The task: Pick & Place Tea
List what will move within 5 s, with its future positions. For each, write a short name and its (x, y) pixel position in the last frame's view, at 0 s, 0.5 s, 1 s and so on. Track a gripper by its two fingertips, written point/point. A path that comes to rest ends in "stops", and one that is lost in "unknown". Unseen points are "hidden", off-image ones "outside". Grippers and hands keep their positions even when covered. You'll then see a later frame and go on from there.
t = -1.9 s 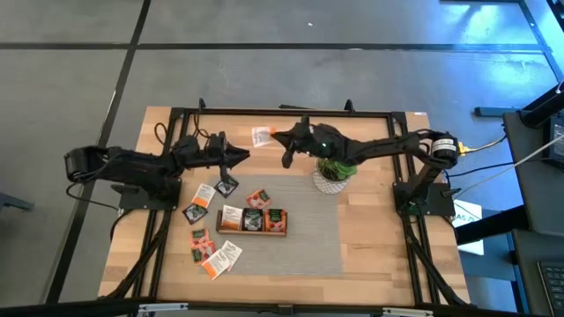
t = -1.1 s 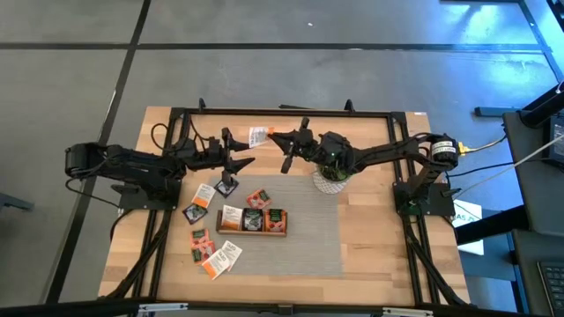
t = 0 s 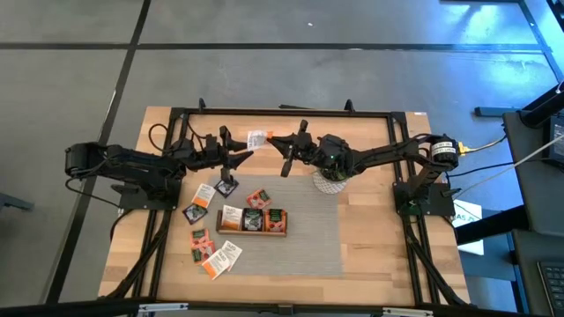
white and orange tea packet: (260, 140) (259, 139) (259, 139) (256, 141) (255, 144) (255, 148) (259, 159) (265, 179) (269, 182) stops
robot's left gripper: (253, 145)/(254, 152) (253, 144)/(254, 148) (254, 147)/(254, 152) (253, 147)/(253, 153) (253, 145)/(254, 149) (254, 148)/(254, 148) (259, 160)/(259, 160) (262, 181)/(262, 181) stops
robot's right gripper: (267, 139)/(268, 138) (267, 139)/(268, 138) (267, 138)/(267, 137) (264, 140)/(264, 139) (263, 144)/(263, 143) (261, 153)/(263, 148) (275, 159)/(278, 145) (275, 170)/(275, 158) (269, 180)/(269, 171) (268, 177)/(268, 174) (268, 170)/(268, 170)

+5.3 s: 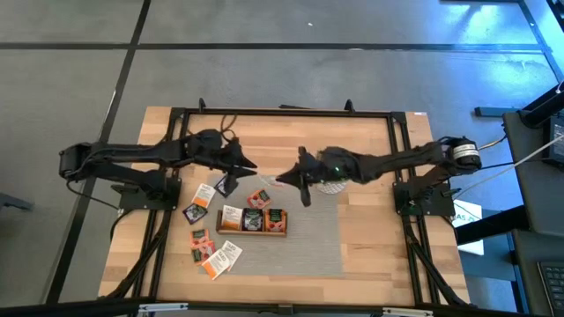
white and orange tea packet: (271, 180) (271, 195) (271, 210) (264, 217) (245, 215) (233, 214) (233, 216) stops
robot's left gripper: (258, 168)/(257, 174) (257, 164)/(256, 170) (257, 165)/(256, 170) (257, 165)/(256, 171) (247, 161)/(246, 166) (238, 168)/(238, 173) (237, 174)/(236, 180) (231, 172)/(232, 177) (219, 183)/(221, 187) (218, 187)/(221, 191) (218, 188)/(221, 192)
robot's right gripper: (276, 180)/(276, 179) (284, 204)/(284, 204) (278, 217)/(278, 217) (266, 218)/(266, 218) (234, 219)/(234, 218) (230, 214)/(230, 213) (232, 205)/(232, 204) (257, 196)/(257, 196) (259, 164)/(259, 163) (248, 169)/(250, 163) (240, 176)/(241, 171)

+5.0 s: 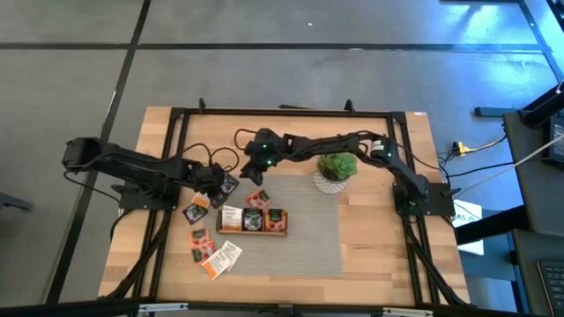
dark purple tea packet: (227, 185) (229, 182) (229, 181) (230, 182) (235, 185) (244, 188) (250, 203) (252, 218) stops
robot's right gripper: (240, 176)/(241, 171) (239, 185)/(241, 180) (239, 183)/(242, 178) (239, 182)/(241, 179) (241, 178)/(241, 177) (246, 168)/(246, 168) (258, 203)/(258, 203) (261, 216)/(261, 216) (261, 219)/(261, 219) stops

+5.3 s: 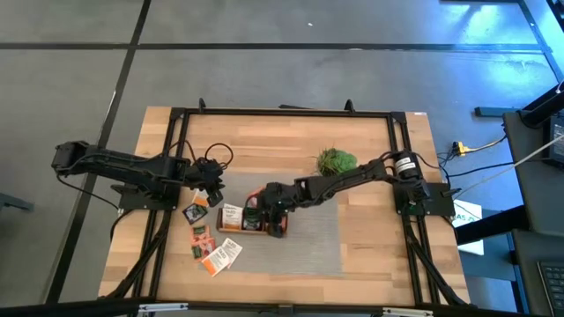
robot's right gripper: (257, 222)/(258, 217) (259, 225)/(259, 220) (260, 224)/(260, 221) (262, 219)/(262, 219) (263, 216)/(263, 216) (263, 220)/(263, 220) (262, 221)/(262, 220) (273, 217)/(273, 210) (261, 197)/(262, 190) (253, 178)/(252, 172) (259, 174)/(259, 168)

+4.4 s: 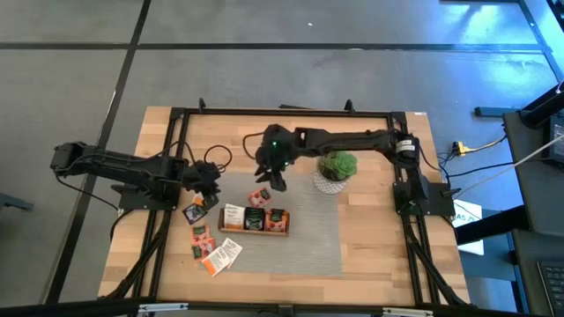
white and orange tea packet: (203, 195) (203, 195) (203, 195) (196, 202) (193, 205) (192, 205) (192, 206) hidden hidden hidden hidden
robot's left gripper: (219, 187)/(220, 192) (219, 182)/(222, 186) (215, 188)/(218, 192) (210, 196)/(213, 200) (204, 193)/(207, 197) (205, 188)/(209, 192) (198, 200)/(201, 204) (196, 204)/(199, 208) (203, 201)/(206, 204) (201, 202)/(204, 206) (196, 200)/(200, 203)
robot's right gripper: (257, 183)/(255, 176) (257, 174)/(256, 168) (260, 175)/(259, 169) (257, 181)/(256, 175) (262, 175)/(262, 169) (256, 175)/(257, 169) (250, 175)/(250, 169) stops

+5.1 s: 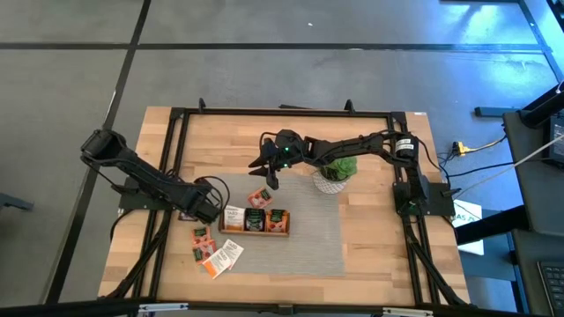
robot's left gripper: (194, 199)/(198, 202) (193, 200)/(197, 204) (195, 200)/(199, 204) (196, 198)/(203, 204) (192, 198)/(199, 204) (191, 198)/(197, 204) (191, 198)/(197, 204) (190, 199)/(197, 204) (190, 198)/(197, 204) (186, 206)/(190, 213) (183, 205)/(187, 213)

